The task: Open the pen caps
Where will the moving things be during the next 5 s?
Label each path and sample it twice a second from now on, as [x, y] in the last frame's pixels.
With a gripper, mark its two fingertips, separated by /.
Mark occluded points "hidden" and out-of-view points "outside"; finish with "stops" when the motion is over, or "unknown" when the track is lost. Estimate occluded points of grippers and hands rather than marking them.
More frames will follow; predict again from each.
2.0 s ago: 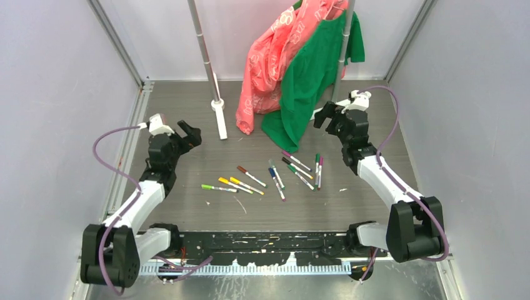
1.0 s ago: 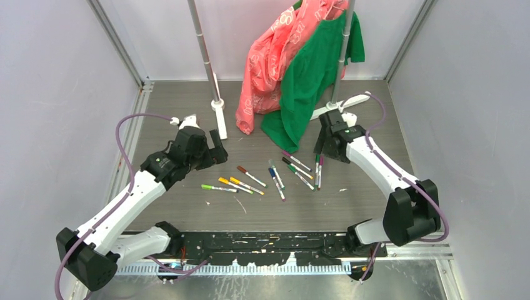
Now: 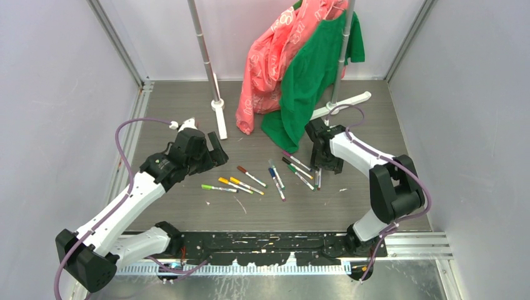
white marker body with brown end: [320, 176] [322, 176] [324, 176] [327, 177] [327, 177] [326, 178] [325, 183] [323, 187] [306, 183] [286, 181] [269, 177]
robot's left gripper: [205, 164]/[227, 156] [205, 164]/[226, 156] [206, 162]/[227, 154] [207, 163]/[228, 155] [208, 162]/[228, 154] [206, 163]/[227, 154] [207, 163]/[228, 155] [217, 162]/[237, 154] [242, 155]/[259, 147] [259, 154]/[272, 144] [263, 155]/[274, 146]
robot's right gripper: [320, 170]/[335, 172] [319, 173]/[334, 175] [319, 173]/[334, 175] [322, 175]/[337, 178] [323, 176]/[331, 177] [323, 176]/[328, 178] [323, 179]/[325, 180] [323, 185]/[325, 185] [305, 187]/[307, 187] [283, 186]/[285, 186] [267, 175]/[269, 175]

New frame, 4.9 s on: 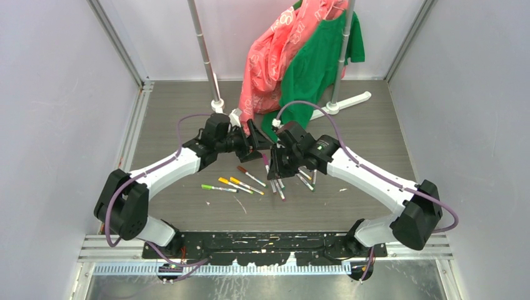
white marker body with brown end: [270, 178] [263, 172] [261, 171] [260, 171] [259, 171] [259, 171] [263, 177] [271, 189] [293, 183] [320, 172] [334, 167]
dark magenta pen cap: [265, 160] [258, 155] hidden hidden hidden hidden hidden [247, 127] hidden hidden hidden
robot's left gripper: [263, 155]/[274, 146] [265, 155]/[273, 148] [266, 155]/[267, 155] [264, 153]/[266, 152] [264, 152]/[265, 151] [261, 152]/[265, 149] [259, 151]/[260, 150] [246, 131]/[247, 129] [245, 142]/[247, 141] [246, 154]/[248, 153] [247, 153]/[249, 152]
robot's right gripper: [269, 177]/[271, 177] [261, 172]/[263, 172] [260, 170]/[262, 170] [258, 168]/[261, 168] [258, 167]/[258, 167] [257, 169]/[258, 169] [257, 168]/[258, 168] [269, 188]/[269, 187] [300, 172]/[301, 172] [330, 170]/[331, 170] [334, 168]/[335, 168]

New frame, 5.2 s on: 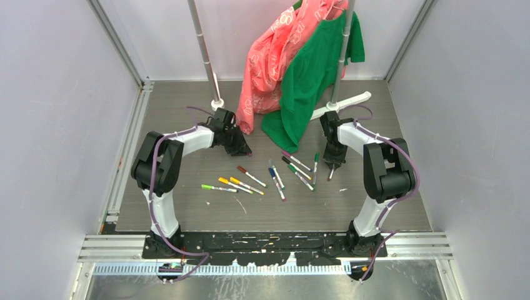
white marker body with green end: [315, 172] [315, 172] [315, 172] [315, 172] [316, 172] [316, 172] [315, 173] [309, 177] [300, 182] [278, 181] [259, 181]
robot's left gripper: [246, 154]/[250, 151] [240, 158]/[247, 155] [234, 158]/[243, 154] [232, 160]/[241, 156] [232, 160]/[241, 156] [230, 158]/[239, 154] [228, 158]/[237, 153] [235, 163]/[244, 157] [245, 158]/[253, 153] [255, 162]/[261, 156] [257, 164]/[263, 159]
robot's right gripper: [333, 168]/[335, 168] [331, 167]/[338, 169] [324, 161]/[333, 162] [315, 167]/[324, 168] [314, 173]/[323, 174] [314, 174]/[318, 175] [314, 175]/[317, 175] [319, 182]/[321, 183] [298, 183]/[301, 183] [269, 184]/[271, 184] [257, 181]/[260, 181]

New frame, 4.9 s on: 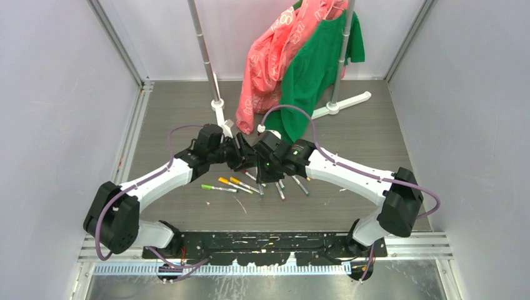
white marker body with green end: [259, 181] [256, 181] [255, 181] [254, 185] [263, 191] [289, 185] [315, 171] [324, 169] [327, 169] stops
robot's left gripper: [256, 164]/[263, 158] [259, 163]/[260, 162] [256, 163]/[257, 162] [254, 164]/[256, 163] [246, 149]/[247, 148] [245, 150]/[246, 149] [242, 156]/[244, 155] [243, 155]/[247, 153] [243, 155]/[249, 151] [237, 158]/[247, 153] [231, 159]/[242, 154]
robot's right gripper: [258, 181]/[261, 181] [254, 181]/[257, 181] [252, 181]/[257, 180] [251, 181]/[251, 181] [262, 197]/[263, 197] [293, 178]/[294, 179] [315, 171]/[316, 171] [323, 171]/[325, 171] [325, 168]/[328, 169] [325, 168]/[333, 169] [318, 161]/[328, 162]

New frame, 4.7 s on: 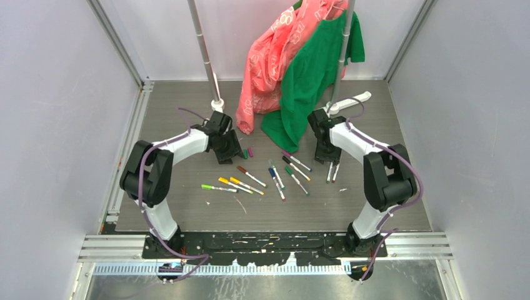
white marker body with dark blue end: [300, 163] [300, 163] [300, 163] [300, 162] [300, 162] [303, 166] [299, 170] [271, 181] [254, 178] [251, 177] [248, 176]
magenta pen cap: [286, 153] [286, 153] hidden hidden hidden hidden hidden [265, 164] [248, 161] hidden hidden
robot's left gripper: [233, 161]/[243, 156] [231, 160]/[241, 154] [231, 160]/[241, 154] [231, 161]/[241, 155] [229, 160]/[239, 154] [228, 158]/[238, 151] [236, 162]/[245, 154] [246, 159]/[255, 151] [246, 159]/[255, 151] [245, 161]/[249, 158] [246, 160]/[247, 159]
robot's right gripper: [324, 163]/[334, 164] [308, 165]/[319, 164] [302, 164]/[312, 162] [300, 165]/[309, 163] [300, 166]/[302, 166] [304, 172]/[306, 172] [301, 171]/[304, 171] [273, 186]/[275, 185] [253, 182]/[255, 182] [249, 181]/[251, 180] [248, 181]/[251, 180]

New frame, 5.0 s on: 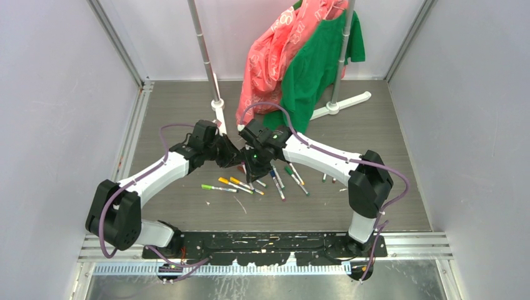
white marker body with dark blue end: [248, 176] [247, 175] [253, 180] [270, 185] [301, 168] [317, 165] [322, 167] stops
magenta pen cap: hidden hidden [242, 160] [233, 147] [232, 155] [234, 159] stops
robot's left gripper: [246, 160]/[247, 159] [245, 159]/[247, 158] [243, 160]/[244, 159] [232, 142]/[233, 141] [234, 156]/[235, 155] [236, 160]/[237, 160] [233, 158]/[239, 155] [229, 158]/[238, 154] [224, 150]/[235, 145] [224, 161]/[234, 155] [225, 158]/[235, 153]
robot's right gripper: [248, 181]/[251, 180] [246, 180]/[248, 179] [247, 181]/[249, 181] [268, 193]/[270, 192] [303, 164]/[305, 165] [319, 167]/[321, 167] [320, 171]/[323, 171] [321, 168]/[329, 169] [308, 160]/[317, 160] [299, 168]/[309, 167] [295, 171]/[304, 169]

